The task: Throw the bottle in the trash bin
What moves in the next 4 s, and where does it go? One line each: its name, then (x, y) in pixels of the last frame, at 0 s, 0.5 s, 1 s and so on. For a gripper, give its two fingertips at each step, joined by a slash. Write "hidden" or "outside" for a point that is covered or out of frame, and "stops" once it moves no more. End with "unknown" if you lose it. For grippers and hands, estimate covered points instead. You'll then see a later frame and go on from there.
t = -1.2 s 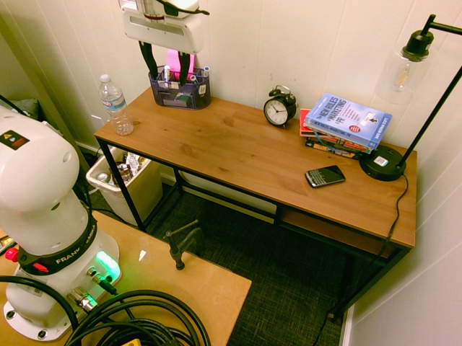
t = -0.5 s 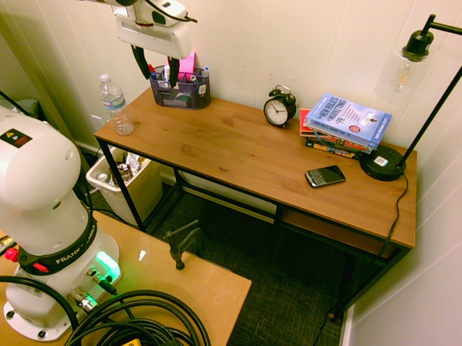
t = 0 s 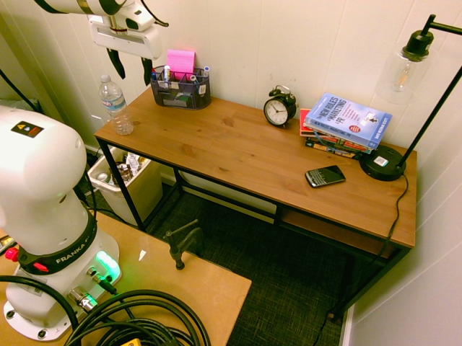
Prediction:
clear plastic water bottle: (115, 106) (115, 106) (115, 107) (114, 107) (114, 107) (113, 107) (97, 100) (78, 102) (87, 110)
robot gripper: (123, 79)/(147, 85) (112, 84)/(137, 92) (102, 90)/(128, 98) (101, 93)/(124, 100) (99, 95)/(121, 103) (100, 97)/(117, 103) (82, 87)/(100, 93) (66, 90)/(81, 97) (76, 100)/(90, 106)

